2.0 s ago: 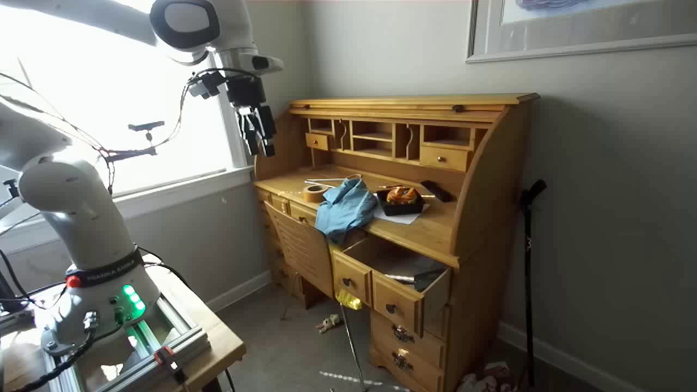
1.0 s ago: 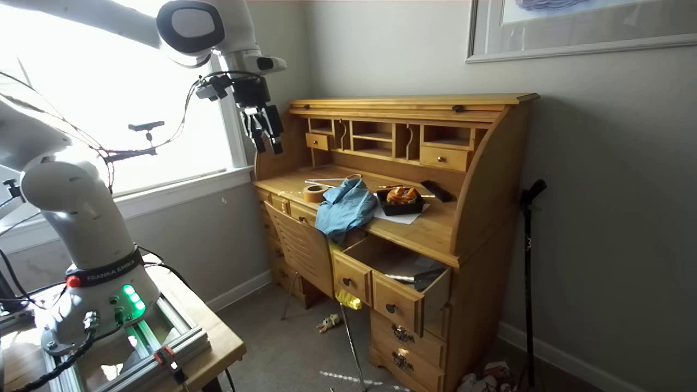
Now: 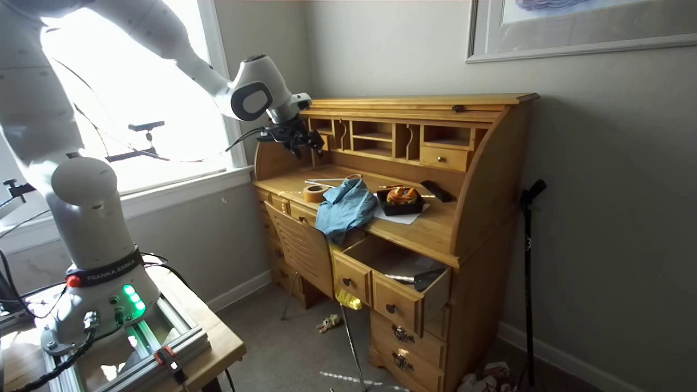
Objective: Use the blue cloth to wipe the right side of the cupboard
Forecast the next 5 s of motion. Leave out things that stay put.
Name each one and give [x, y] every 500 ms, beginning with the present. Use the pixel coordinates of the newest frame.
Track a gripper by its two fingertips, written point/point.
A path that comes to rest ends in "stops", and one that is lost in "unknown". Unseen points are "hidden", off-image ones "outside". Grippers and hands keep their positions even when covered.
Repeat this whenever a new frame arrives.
blue cloth: [345, 208] [345, 208] [345, 208] [345, 208] [345, 208] [345, 208] [345, 208] [345, 210] [345, 209] [348, 203] [367, 188]
gripper: [322, 157]/[303, 158] [331, 161]/[312, 163] [331, 160]/[312, 162] [337, 165]/[318, 166] [358, 184]/[339, 185] [353, 191]/[335, 189] [351, 202]/[333, 198] [353, 200]/[343, 198] [350, 196]/[350, 196] [358, 183]/[358, 183] [374, 157]/[373, 157]

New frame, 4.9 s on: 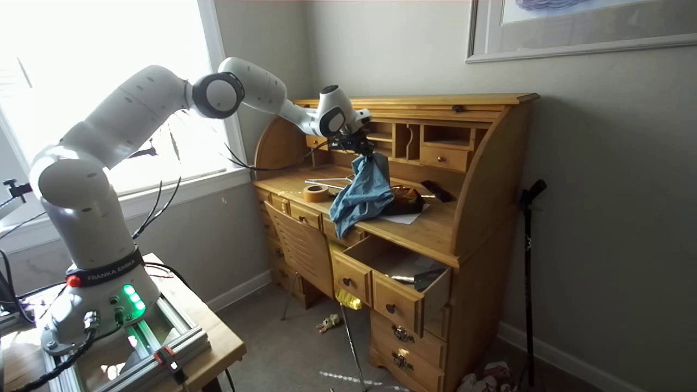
blue cloth: [364, 194] [389, 156] [396, 152] [401, 159] [409, 168] [421, 178] [432, 188] [432, 204] [429, 221] [427, 237] [430, 234]
gripper: [372, 159]/[371, 159] [390, 121]/[389, 121] [391, 121]/[391, 122] [394, 126]/[393, 126] [425, 134]/[424, 134] [439, 131]/[440, 131] [437, 142]/[437, 143] [450, 173]/[450, 173] [441, 205]/[442, 205] [438, 209]/[438, 209] [448, 201]/[448, 201]

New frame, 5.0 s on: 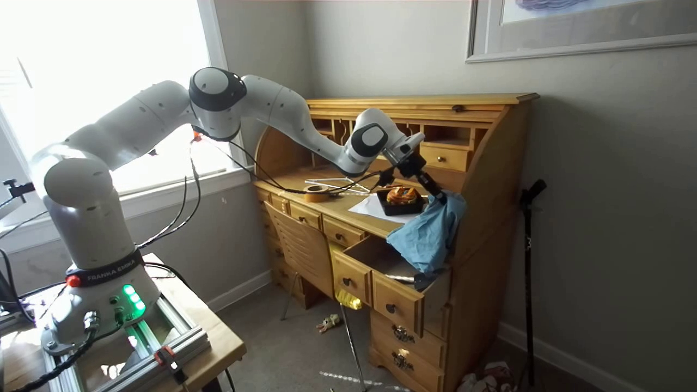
blue cloth: [430, 234] [432, 242] [433, 248] [447, 227] [452, 208] [444, 238] [438, 264] [444, 249] [451, 215] [454, 193] [452, 199]
gripper: [448, 201]/[448, 201] [455, 212]/[454, 212] [465, 216]/[465, 216] [476, 172]/[476, 172] [475, 150]/[475, 149] [468, 189]/[468, 189] [450, 235]/[450, 235] [462, 206]/[462, 206] [472, 165]/[472, 165] [472, 135]/[472, 135] [479, 151]/[479, 150]

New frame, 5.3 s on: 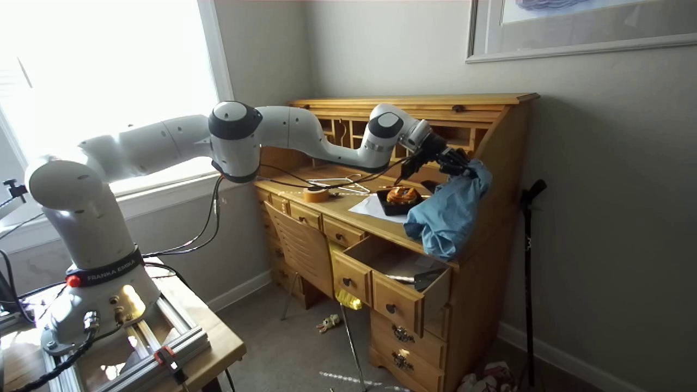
blue cloth: [450, 211] [452, 210] [454, 210] [454, 200] [447, 171] [435, 168] [421, 167] [403, 171] [389, 177] [386, 179] [374, 184]
gripper: [479, 175]/[479, 174] [465, 208]/[466, 207] [466, 205]/[466, 205] [473, 150]/[474, 149] [455, 125]/[455, 125] [438, 134]/[437, 133] [416, 133]/[416, 132] [393, 141]/[393, 141] [376, 149]/[375, 148] [372, 151]/[371, 150] [358, 159]/[357, 159]

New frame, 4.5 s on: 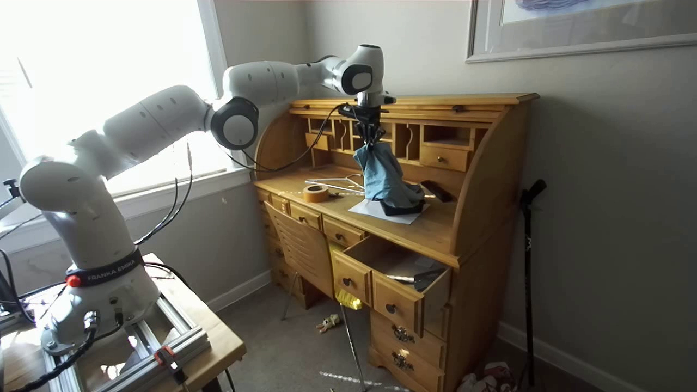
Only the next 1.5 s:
blue cloth: [386, 179] [373, 185] [358, 189] [343, 192]
gripper: [372, 151]/[371, 150] [356, 160]/[355, 159] [332, 165]/[331, 165] [335, 171]/[331, 169]

